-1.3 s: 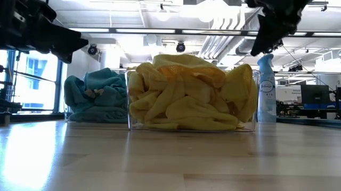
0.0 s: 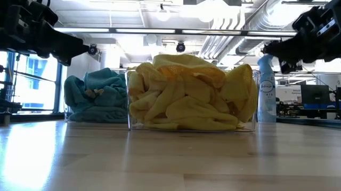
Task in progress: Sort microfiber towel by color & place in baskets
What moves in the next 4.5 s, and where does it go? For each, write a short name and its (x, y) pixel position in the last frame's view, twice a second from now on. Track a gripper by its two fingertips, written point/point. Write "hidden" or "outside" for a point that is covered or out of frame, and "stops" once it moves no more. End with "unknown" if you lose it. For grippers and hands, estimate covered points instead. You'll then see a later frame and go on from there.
robot's right gripper: (263, 62)/(263, 62) (268, 56)/(268, 56) stops

